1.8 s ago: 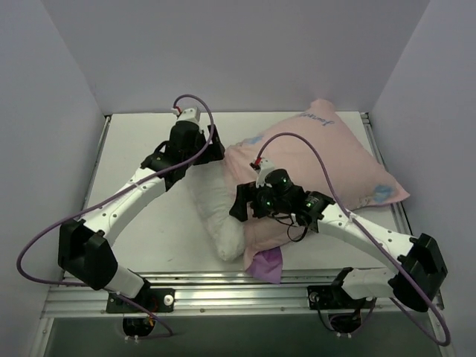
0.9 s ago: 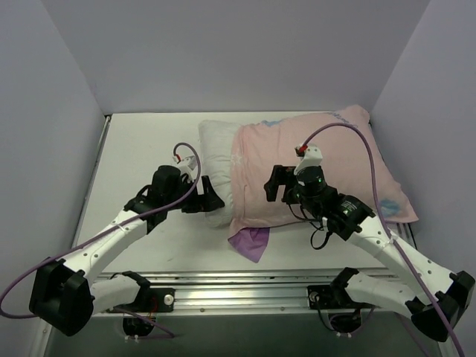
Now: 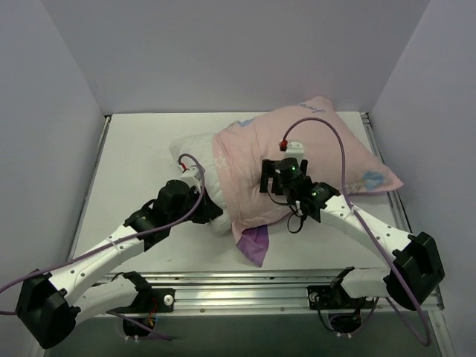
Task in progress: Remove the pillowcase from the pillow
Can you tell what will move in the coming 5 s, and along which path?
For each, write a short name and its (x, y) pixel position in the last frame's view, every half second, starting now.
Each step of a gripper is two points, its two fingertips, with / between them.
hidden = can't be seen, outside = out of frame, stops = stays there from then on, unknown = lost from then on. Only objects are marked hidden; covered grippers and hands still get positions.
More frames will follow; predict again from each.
white pillow: (272, 165) (269, 161) (268, 159) (261, 163) (251, 176) (251, 190) (253, 199) (254, 200) (246, 201) (238, 202) (238, 198)
pink pillowcase: (295, 162) (292, 156) (291, 152) (290, 151) (290, 155) (288, 166) (293, 171) (301, 171) (303, 179) (303, 189) (299, 184)
robot's left gripper: (222, 211)/(222, 211) (228, 206)/(228, 206) (227, 207)/(227, 207) (218, 207)/(218, 207) (189, 232)/(194, 231) (181, 217)/(203, 217) (192, 204)/(214, 200) (208, 200)/(208, 200) (188, 196)/(188, 196) (179, 203)/(181, 202) (205, 189)/(227, 204)
robot's right gripper: (262, 180)/(286, 180) (238, 222)/(260, 213) (235, 235)/(253, 224) (257, 204)/(260, 203) (303, 193)/(305, 194) (300, 169)/(321, 171) (249, 173)/(272, 166) (217, 178)/(237, 164) (283, 131)/(285, 131) (264, 130)/(272, 131) (269, 154)/(293, 154)

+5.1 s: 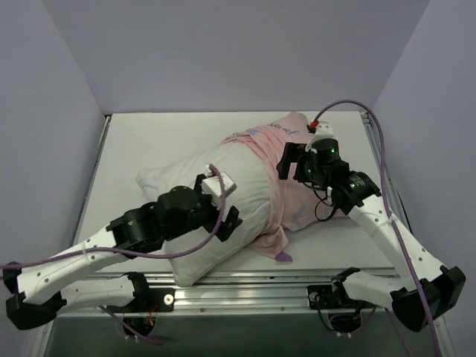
white pillow: (237, 196) (237, 195) (237, 191) (236, 187) (238, 188) (235, 198) (240, 210) (238, 210) (240, 220) (228, 212) (221, 185)
pink pillowcase: (297, 180) (297, 180) (301, 175) (300, 172) (301, 157) (299, 165) (298, 164) (299, 165) (309, 174) (307, 175) (306, 180)
robot's left gripper: (222, 199)/(242, 220) (242, 209)/(257, 227) (248, 210)/(248, 210) (246, 206)/(246, 206) (232, 192)/(232, 192) (211, 202)/(234, 213) (187, 162)/(211, 165) (204, 179)/(221, 180) (215, 192)/(215, 192) (202, 172)/(202, 172) (196, 151)/(196, 151)
robot's right gripper: (277, 166)/(303, 167) (287, 194)/(312, 194) (272, 219)/(293, 218) (262, 217)/(273, 216) (308, 176)/(311, 178) (316, 175)/(325, 182) (312, 165)/(334, 172) (284, 154)/(308, 154) (228, 153)/(251, 143) (239, 157)/(241, 156) (305, 128)/(307, 129)

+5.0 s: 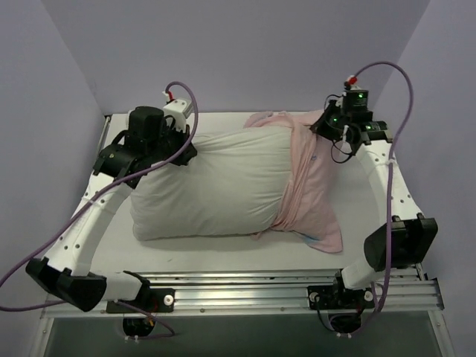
white pillow: (220, 183) (182, 204) (198, 193) (195, 191) (193, 185) (189, 180) (186, 174) (182, 173) (184, 168) (176, 167) (174, 165)
pink pillowcase: (306, 181) (268, 186) (290, 187) (292, 181) (288, 169) (277, 159) (268, 158) (262, 151) (269, 157) (303, 139) (333, 135)
robot's left gripper: (194, 151)/(194, 151) (155, 174)/(155, 174) (167, 148)/(193, 153) (228, 191)/(244, 214) (233, 198)/(247, 215) (241, 194)/(241, 194) (236, 186)/(236, 186) (230, 182)/(230, 182) (205, 174)/(205, 174) (192, 174)/(192, 174) (178, 182)/(178, 182)
robot's right gripper: (311, 128)/(313, 129) (328, 123)/(330, 125) (265, 179)/(283, 180) (258, 162)/(276, 162) (273, 165)/(294, 166) (278, 202)/(297, 203) (262, 197)/(281, 197) (269, 181)/(271, 182) (316, 161)/(317, 162) (351, 94)/(351, 96) (379, 24)/(380, 26)

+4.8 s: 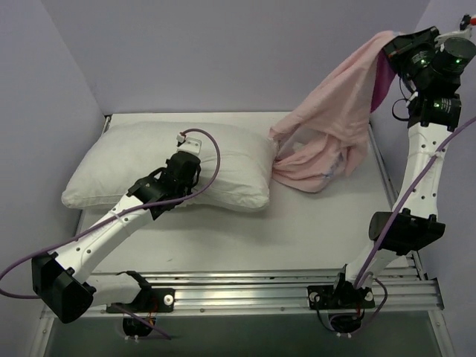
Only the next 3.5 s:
white pillow: (174, 165) (175, 164) (181, 173) stops
pink pillowcase: (335, 125) (329, 149) (322, 161) stops
robot's left gripper: (181, 180)/(181, 180) (178, 179)/(182, 180) (153, 149)/(184, 150) (98, 169)/(132, 166) (77, 209)/(110, 204) (85, 211)/(117, 205) (96, 202)/(128, 196) (97, 201)/(129, 195)
robot's right gripper: (379, 38)/(380, 41) (314, 74)/(316, 76) (282, 118)/(307, 127) (364, 129)/(401, 140) (385, 188)/(423, 203) (387, 189)/(425, 204) stops

